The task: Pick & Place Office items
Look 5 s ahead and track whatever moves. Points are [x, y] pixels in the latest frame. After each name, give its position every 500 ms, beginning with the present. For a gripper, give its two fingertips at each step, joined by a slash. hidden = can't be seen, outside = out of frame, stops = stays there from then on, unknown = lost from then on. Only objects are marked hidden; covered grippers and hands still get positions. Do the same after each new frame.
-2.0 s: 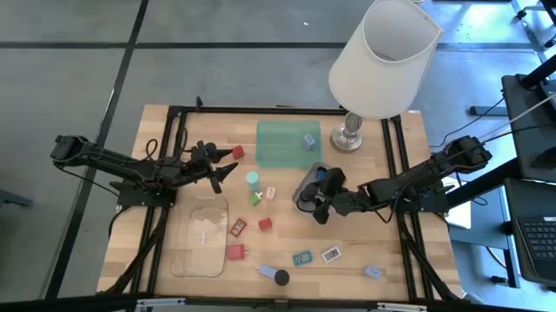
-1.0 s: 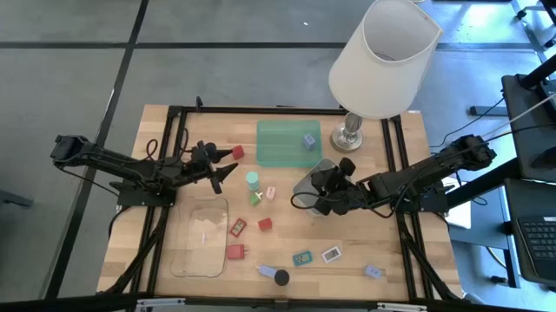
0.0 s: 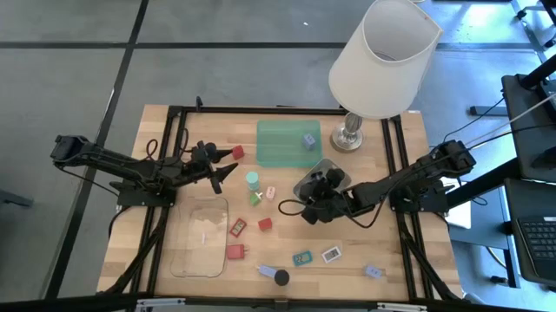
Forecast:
robot's right gripper: [301, 195]/[308, 184] [299, 195]/[309, 181] [302, 187]/[311, 172] [284, 203]/[288, 185] [281, 202]/[284, 182] [274, 193]/[278, 173] [272, 199]/[274, 178] [275, 202]/[267, 182] [273, 204]/[262, 188] stops

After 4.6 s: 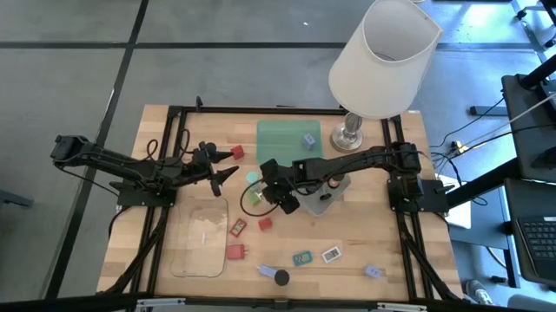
robot's right gripper: [273, 200]/[263, 183] [274, 202]/[264, 185] [274, 203]/[265, 186] [272, 204]/[263, 186] [271, 204]/[263, 186] [275, 200]/[269, 186] [274, 199]/[271, 187] [273, 201]/[272, 185] [269, 204]/[274, 189] [265, 198]/[272, 183] [264, 197]/[272, 183]

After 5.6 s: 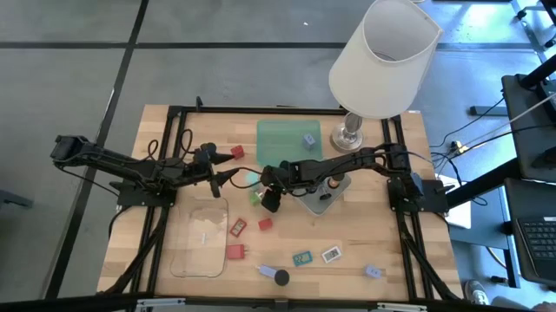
pale pink charger: [268, 191] hidden hidden hidden hidden hidden [296, 149] stops
robot's right gripper: [267, 194]/[271, 185] [274, 177]/[278, 167] [287, 149]/[293, 141] [295, 151]/[302, 144] [293, 151]/[302, 143] [286, 150]/[295, 140] [277, 191]/[277, 177] [266, 219]/[262, 201] [265, 233]/[259, 214] stops

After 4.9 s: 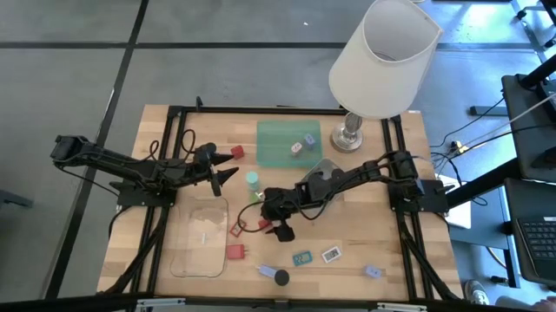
red cube charger: [265, 224] [265, 221] [268, 196] hidden [301, 152] stops
robot's right gripper: [266, 232]/[262, 215] [266, 227]/[263, 216] [267, 205]/[268, 198] [286, 156]/[288, 149] [300, 151]/[303, 145] [303, 155]/[306, 149] [302, 156]/[306, 147] [299, 146]/[305, 135] [315, 215]/[312, 203] [345, 234]/[348, 221] [356, 247]/[368, 233]

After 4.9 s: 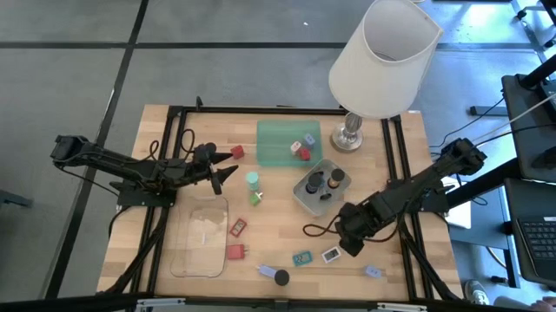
light blue charger: [373, 271] [373, 271] [374, 272] [376, 275] [377, 275] [336, 228] [295, 180] hidden hidden hidden hidden
robot's left gripper: [233, 155]/[239, 166] [231, 151]/[237, 162] [229, 148]/[236, 159] [228, 147]/[236, 157] [225, 142]/[234, 152] stops
robot's right gripper: [354, 244]/[365, 231] [355, 267]/[364, 250] [361, 279]/[369, 261] [369, 282]/[376, 265] [372, 277]/[374, 270] [355, 251]/[357, 243] [299, 184]/[300, 175] [290, 141]/[292, 133] [297, 133]/[300, 126] [297, 137]/[300, 132] [297, 137]/[300, 132]

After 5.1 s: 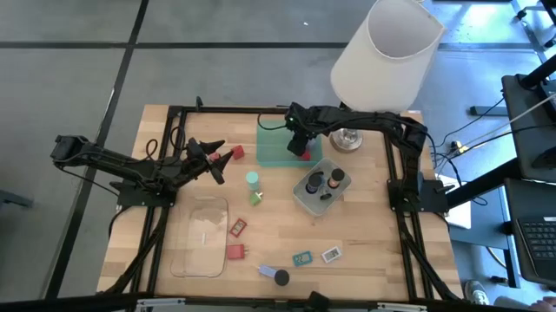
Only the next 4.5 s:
robot's left gripper: [226, 141]/[234, 151] [226, 141]/[234, 151] [226, 141]/[234, 151] [226, 141]/[234, 151] [227, 145]/[235, 154] [231, 150]/[237, 160] [230, 148]/[237, 159] [230, 148]/[237, 158] [233, 152]/[238, 163] [235, 157]/[239, 168]
robot's right gripper: [298, 138]/[301, 132] [299, 138]/[302, 133] [297, 141]/[301, 134] [301, 137]/[308, 127] [318, 155]/[322, 143] [326, 207]/[326, 194] [312, 245]/[309, 231] [309, 248]/[305, 230] [311, 253]/[308, 235] [308, 267]/[304, 249]

